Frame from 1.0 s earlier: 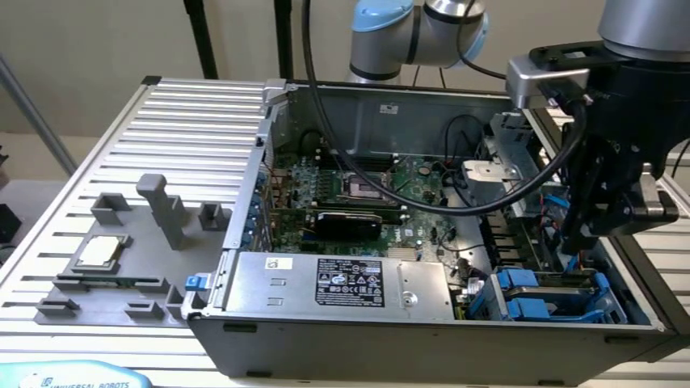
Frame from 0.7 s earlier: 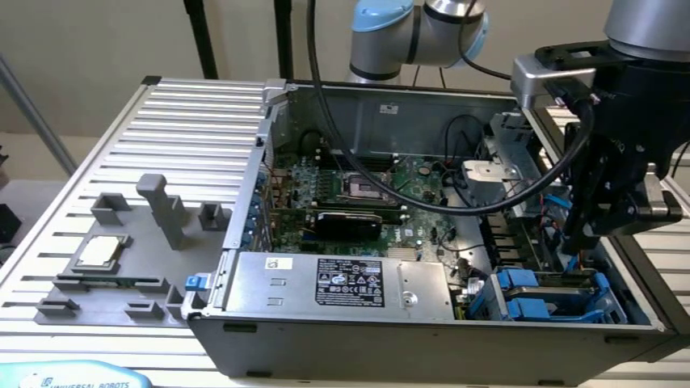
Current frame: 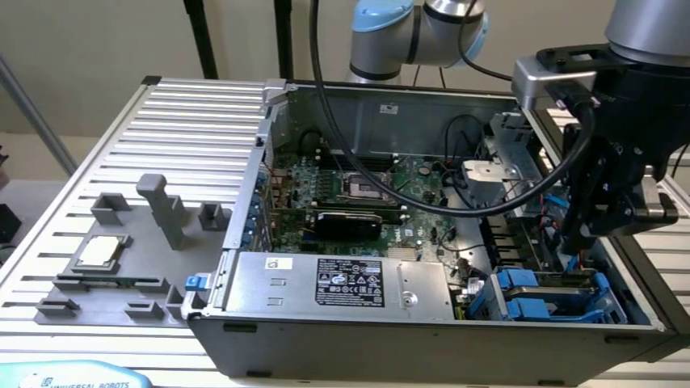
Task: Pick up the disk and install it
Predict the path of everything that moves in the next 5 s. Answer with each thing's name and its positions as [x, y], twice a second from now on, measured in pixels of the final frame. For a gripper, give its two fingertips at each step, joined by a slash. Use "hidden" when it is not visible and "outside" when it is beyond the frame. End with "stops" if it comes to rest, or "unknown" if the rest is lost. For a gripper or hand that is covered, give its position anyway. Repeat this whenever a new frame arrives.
gripper: [572, 233]/[578, 244] [570, 234]/[576, 246] [568, 238]/[574, 249] [568, 240]/[572, 248] [567, 242]/[570, 247] [562, 244]/[564, 249] [565, 253]/[567, 258] [563, 257]/[566, 263] [560, 261]/[562, 266] stops

